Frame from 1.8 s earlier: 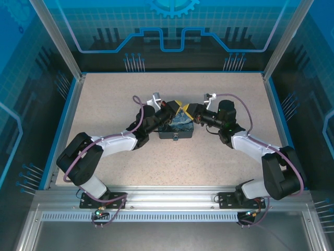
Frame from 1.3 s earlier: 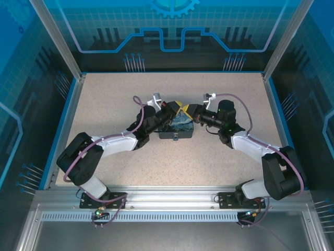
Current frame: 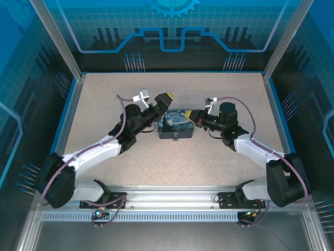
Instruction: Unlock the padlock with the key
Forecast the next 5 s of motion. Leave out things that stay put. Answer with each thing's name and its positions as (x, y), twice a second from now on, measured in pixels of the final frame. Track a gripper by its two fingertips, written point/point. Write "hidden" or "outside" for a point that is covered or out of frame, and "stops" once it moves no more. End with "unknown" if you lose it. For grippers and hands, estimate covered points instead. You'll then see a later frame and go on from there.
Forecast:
small metal key: (184, 115) (187, 120) (186, 122) (185, 120) stops
robot's left gripper: (167, 105)/(173, 96) (159, 132)/(173, 129) (166, 142)/(181, 145) (170, 141)/(184, 145) (174, 136)/(188, 140) (178, 135)/(191, 137) (180, 134)/(189, 134) (178, 135)/(185, 133) stops

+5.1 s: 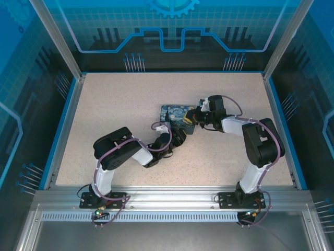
Starry Night tin box: (177, 119) (177, 119) (177, 119) (178, 120) (177, 122) (177, 122) (177, 122) (177, 121) (177, 123) (177, 127) (178, 127)
small blue padlock: (176, 131) (176, 131) (176, 131) (177, 131) (174, 132) (173, 131) (175, 126) (176, 120) (176, 124) (177, 138) (179, 141)
small metal key: (184, 119) (184, 119) (184, 119) (183, 113) (185, 129) (186, 139) (186, 139) (186, 134) (188, 131) (191, 134) (192, 138)
robot's left gripper: (180, 135)/(184, 133) (180, 135)/(182, 134) (179, 135)/(179, 134) (178, 134)/(179, 134) (175, 135)/(176, 135) (172, 134)/(173, 133) (176, 130)/(176, 129) (176, 123)/(177, 122) (177, 123)/(177, 122) (178, 140)/(179, 140) (180, 143)/(180, 142)
robot's right gripper: (184, 117)/(184, 117) (184, 117)/(184, 117) (184, 117)/(184, 117) (183, 112)/(183, 112) (190, 118)/(190, 118) (189, 141)/(189, 141) (188, 139)/(188, 139) (188, 132)/(188, 132) (190, 127)/(190, 127) (193, 131)/(193, 131) (195, 141)/(195, 141)

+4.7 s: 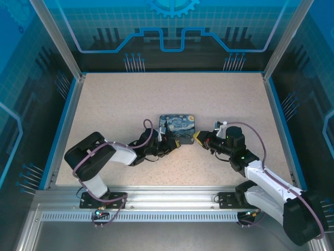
Starry Night tin box: (177, 129) (178, 126) (179, 122) (178, 120) (178, 119) stops
small blue padlock: (177, 143) (179, 139) (181, 136) (181, 134) (181, 132) stops
small metal key: (192, 135) (192, 139) (192, 142) (192, 140) (189, 136) (187, 136) stops
robot's left gripper: (177, 146)/(178, 146) (181, 141)/(181, 141) (182, 139)/(182, 138) (181, 136)/(182, 135) stops
robot's right gripper: (195, 135)/(195, 135) (195, 143)/(195, 143) (194, 142)/(194, 142) (194, 140)/(194, 140) (191, 136)/(191, 136) (189, 135)/(189, 135) stops

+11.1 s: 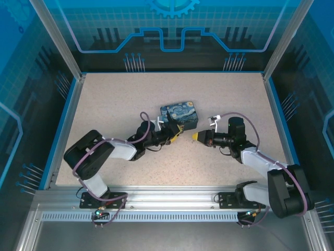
small metal key: (193, 138) (191, 136) (189, 135) (187, 133) (190, 126) (189, 121) (185, 119) (181, 117) stops
robot's left gripper: (178, 134)/(181, 130) (188, 126)/(192, 124) (189, 130)/(191, 128) (190, 130)/(190, 129) (186, 128)/(186, 128) (182, 118)/(182, 118) (179, 118)/(179, 118) (178, 119)/(178, 119) (178, 116)/(178, 116) stops
robot's right gripper: (193, 137)/(193, 137) (190, 134)/(190, 134) (189, 133)/(189, 133) (188, 133)/(188, 133) (190, 126)/(193, 129) (196, 119)/(199, 126) (188, 116)/(190, 121) (182, 117)/(184, 121) (181, 117)/(181, 119) (180, 117)/(180, 118) (180, 117)/(180, 117)

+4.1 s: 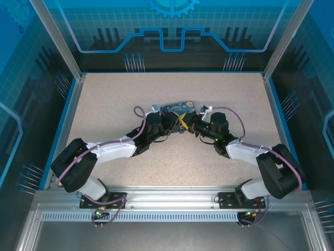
small metal key: (178, 117) (177, 117) (180, 119) (187, 122) (190, 123) (191, 123) (193, 123) (195, 123) (193, 121) (191, 122) (189, 122)
robot's left gripper: (178, 116)/(178, 116) (177, 115)/(177, 115) (177, 117)/(178, 112) (171, 118)/(176, 111) (184, 126)/(190, 121) (189, 127)/(194, 122) (197, 132)/(203, 127) (179, 122)/(185, 118) (174, 133)/(184, 129) (184, 128)/(189, 123) (187, 122)/(190, 119)
robot's right gripper: (180, 117)/(181, 119) (180, 117)/(180, 117) (181, 118)/(181, 118) (192, 122)/(192, 122) (192, 123)/(192, 123) (192, 124)/(192, 124) (194, 124)/(194, 124) (199, 123)/(199, 123) (195, 119)/(195, 119) (193, 120)/(193, 120) (192, 122)/(192, 122)

